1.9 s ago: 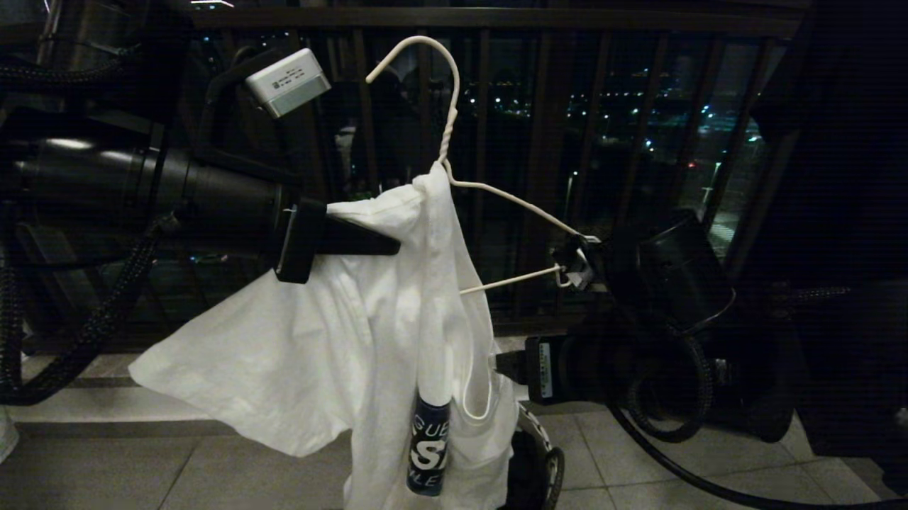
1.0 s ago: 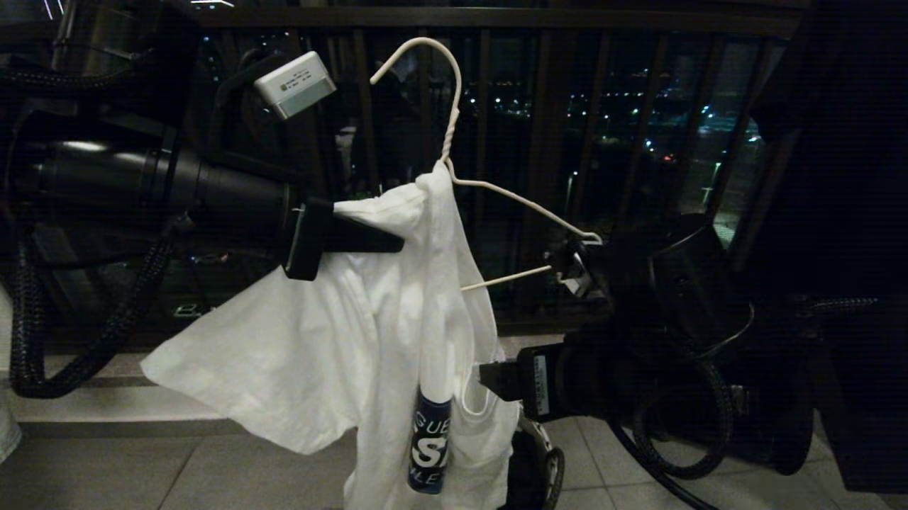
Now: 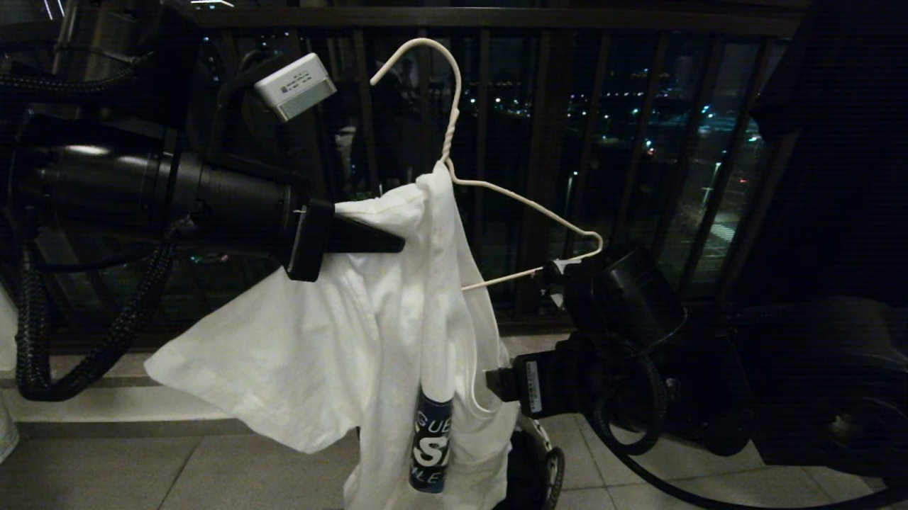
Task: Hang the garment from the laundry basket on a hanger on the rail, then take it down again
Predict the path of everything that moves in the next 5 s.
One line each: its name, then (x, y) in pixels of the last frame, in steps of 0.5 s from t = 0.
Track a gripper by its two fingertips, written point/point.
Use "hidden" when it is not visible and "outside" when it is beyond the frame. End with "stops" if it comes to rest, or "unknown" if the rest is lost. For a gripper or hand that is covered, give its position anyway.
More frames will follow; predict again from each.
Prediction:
white printed T-shirt: (379, 354) (383, 353) (388, 351) (392, 350) (397, 351) (411, 353) (429, 351) (448, 347) (468, 346) (483, 338) (492, 330)
cream wire hanger: (453, 205) (453, 207) (453, 208) (453, 210) (453, 224) (456, 236) (464, 234) (472, 226) (490, 234) (507, 217) (517, 205)
robot's left gripper: (397, 236)/(401, 238) (397, 236)/(401, 238) (396, 235)/(400, 238) (397, 236)/(401, 238) (397, 236)/(402, 239) (399, 239)/(403, 241) (406, 242)/(409, 245) (424, 235)/(428, 237) (450, 246)/(454, 248) (466, 241)/(470, 243) (471, 220)/(476, 222)
robot's right gripper: (488, 374)/(566, 361) (510, 369)/(555, 361) (557, 329)/(558, 329) (577, 308)/(578, 308) (595, 294)/(596, 294) (614, 277)/(615, 277) (623, 252)/(625, 252) (614, 219)/(616, 220) (604, 190)/(606, 191) (568, 183)/(569, 184) (531, 179)/(532, 179)

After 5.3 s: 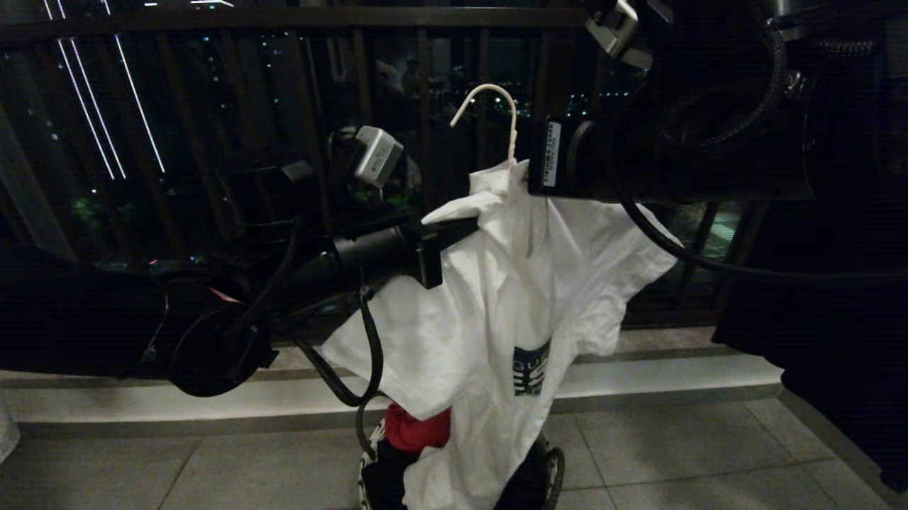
white printed T-shirt: (495, 326) (494, 326) (493, 326) (492, 326) (490, 329) (477, 349) (465, 364) stops
cream wire hanger: (519, 201) (519, 201) (519, 199) (518, 196) (516, 199) (509, 289) (502, 365) (499, 369) stops
robot's left gripper: (472, 214)/(477, 216) (473, 216)/(478, 218) (473, 205)/(477, 207) (473, 202)/(478, 204) (475, 205)/(479, 207) (474, 202)/(479, 204) (474, 202)/(479, 204) (474, 201)/(478, 203) (473, 199)/(477, 201) stops
robot's right gripper: (524, 173)/(526, 173) (516, 175)/(518, 176) (514, 179)/(516, 179) (514, 178)/(516, 178) (501, 178)/(534, 182) (492, 186)/(559, 191) (523, 192)/(570, 194) (556, 225)/(557, 225) (579, 291)/(580, 291) (578, 339)/(580, 340) (549, 338)/(585, 346)

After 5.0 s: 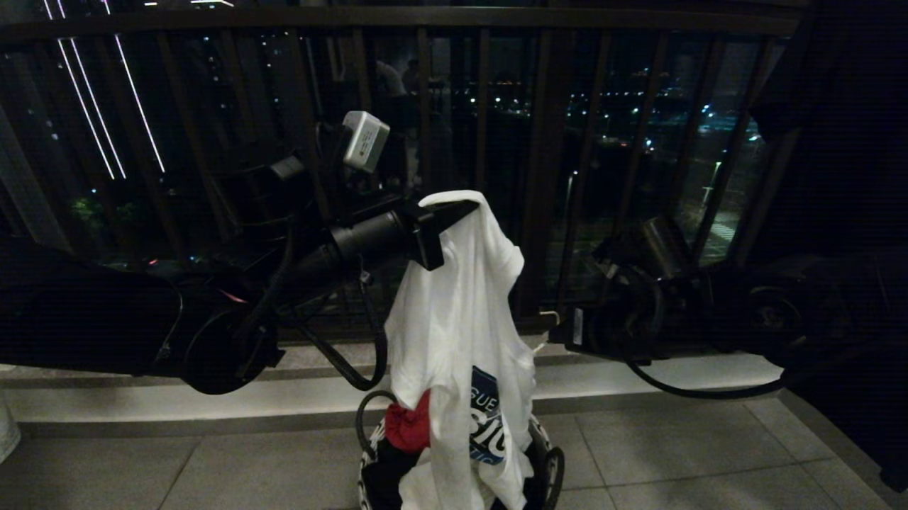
white printed T-shirt: (460, 360) (459, 358) (457, 354) (454, 352) (455, 351) (454, 349) (452, 346) (458, 349) (468, 354) (476, 357) (483, 360)
cream wire hanger: (497, 370) (496, 368) (494, 364) (491, 361) (491, 361) (490, 360) (488, 360) (495, 346) (504, 327) (522, 302) (541, 281)
robot's left gripper: (472, 193)/(476, 195) (471, 191)/(475, 192) (465, 185)/(470, 186) (463, 181)/(467, 183) (462, 180)/(466, 182) (458, 176)/(463, 177) (457, 172)/(461, 173) (457, 172)/(461, 173) (459, 180)/(463, 181) (455, 200)/(459, 201) (446, 221)/(450, 224)
robot's right gripper: (549, 338)/(585, 346) (531, 332)/(580, 347) (521, 331)/(571, 353) (511, 319)/(559, 343) (507, 302)/(554, 330) (505, 310)/(552, 336) (514, 315)/(537, 328) (524, 316)/(525, 317) (534, 275)/(536, 276) (548, 222)/(550, 223) (574, 199)/(576, 200)

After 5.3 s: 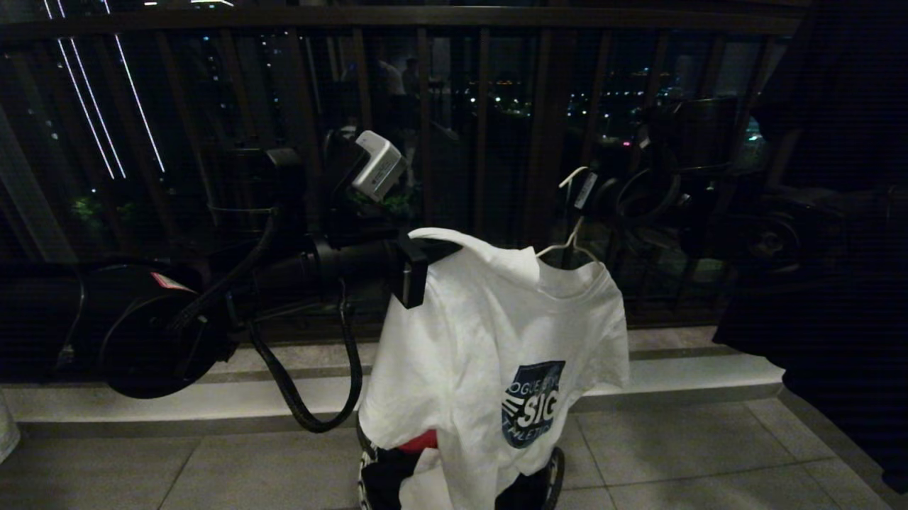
white printed T-shirt: (488, 361) (494, 374) (508, 383) (513, 384) (511, 386) (497, 390) stops
cream wire hanger: (553, 266) (553, 264) (553, 264) (557, 261) (556, 259) (545, 266) (538, 269) (536, 270) (534, 270) stops
robot's left gripper: (458, 233)/(462, 237) (458, 237)/(463, 241) (436, 233)/(472, 265) (393, 209)/(421, 226) (373, 253)/(375, 254) (406, 293)/(432, 311) (434, 301)/(483, 340) (441, 299)/(495, 346) (439, 308)/(494, 353) (437, 314)/(490, 358) (454, 329)/(471, 343)
robot's right gripper: (580, 195)/(582, 196) (582, 192)/(584, 193) (584, 191)/(586, 192) (588, 186)/(590, 187) (588, 180)/(590, 181) (562, 190)/(565, 191) (555, 194)/(558, 195) stops

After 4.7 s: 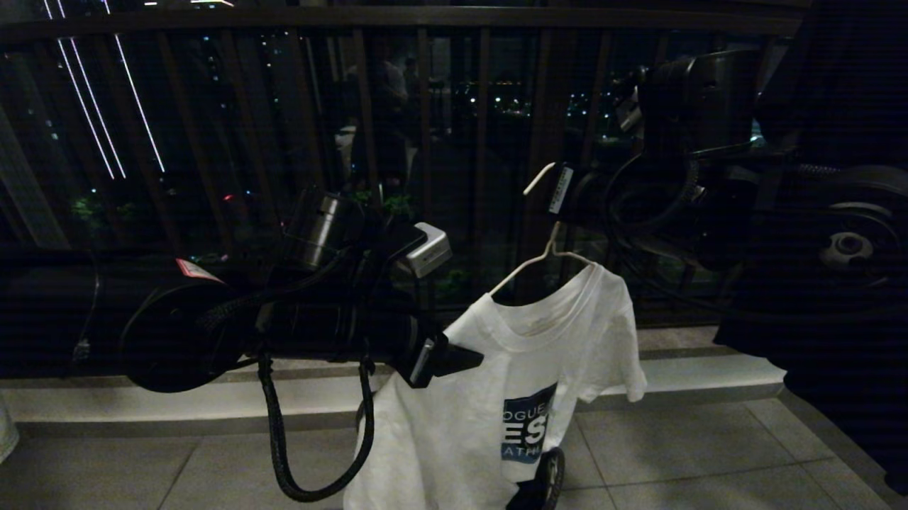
white printed T-shirt: (490, 394) (492, 394) (488, 393) (484, 389) (480, 383) (469, 377) (454, 374) (440, 381) (442, 397) (434, 418) (435, 428)
cream wire hanger: (531, 273) (528, 273) (523, 273) (515, 268) (510, 258) (498, 244) (483, 233) (473, 240) (481, 262) (480, 282) (479, 294)
robot's left gripper: (443, 320)/(483, 353) (460, 335)/(464, 338) (459, 334)/(463, 337) (457, 329)/(460, 332) (449, 319)/(453, 322) (442, 313)/(446, 315) (413, 307)/(416, 309) (396, 332)/(400, 335) (389, 355)/(392, 359) (373, 383)/(376, 388) (361, 395)/(363, 401)
robot's right gripper: (554, 193)/(557, 194) (553, 194)/(556, 195) (553, 196)/(556, 197) (531, 193)/(575, 205) (551, 189)/(618, 201) (636, 197)/(669, 198) (641, 220)/(642, 220) (637, 249)/(638, 248) (659, 277)/(659, 276) (660, 290)/(666, 263) (620, 328)/(619, 276)

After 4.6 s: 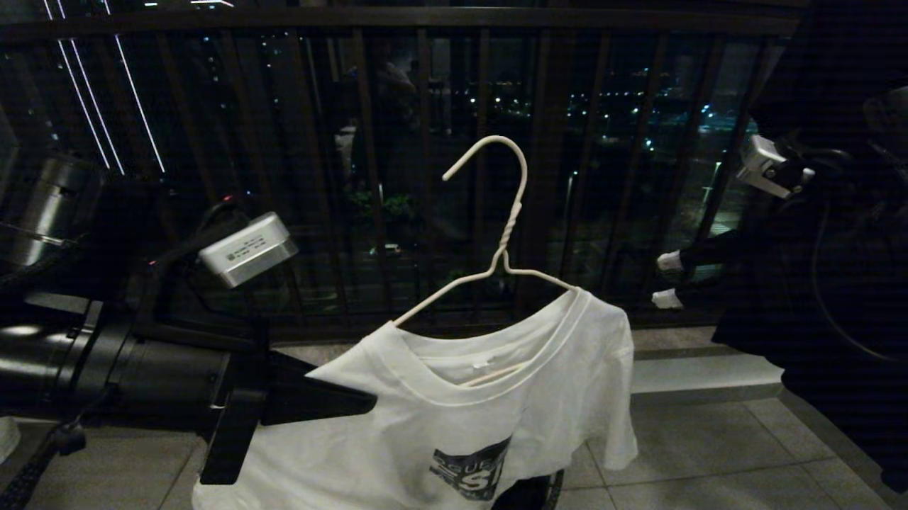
white printed T-shirt: (433, 422) (435, 430) (438, 437) (440, 444) (442, 444) (441, 443) (450, 443) (459, 442) (479, 425) (520, 394) (561, 380)
cream wire hanger: (480, 286) (479, 296) (479, 305) (478, 313) (480, 313) (477, 311) (471, 308) (471, 301) (480, 279) (502, 245) (548, 226)
robot's left gripper: (369, 388)/(372, 393) (360, 397)/(362, 403) (349, 420)/(350, 426) (348, 436)/(349, 443) (350, 431)/(352, 438) (351, 428)/(352, 435) (351, 424)/(352, 431) (350, 404)/(360, 447) (318, 347)/(348, 416) (249, 268)/(278, 299) (267, 221)/(269, 222)
robot's right gripper: (655, 296)/(660, 262) (614, 329)/(611, 274) (586, 373)/(579, 304) (565, 381)/(558, 310) (559, 393)/(551, 318) (556, 365)/(553, 336) (559, 349)/(559, 343) (561, 343)/(561, 338) (566, 326)/(566, 322) (577, 299)/(577, 296) (616, 279)/(618, 276)

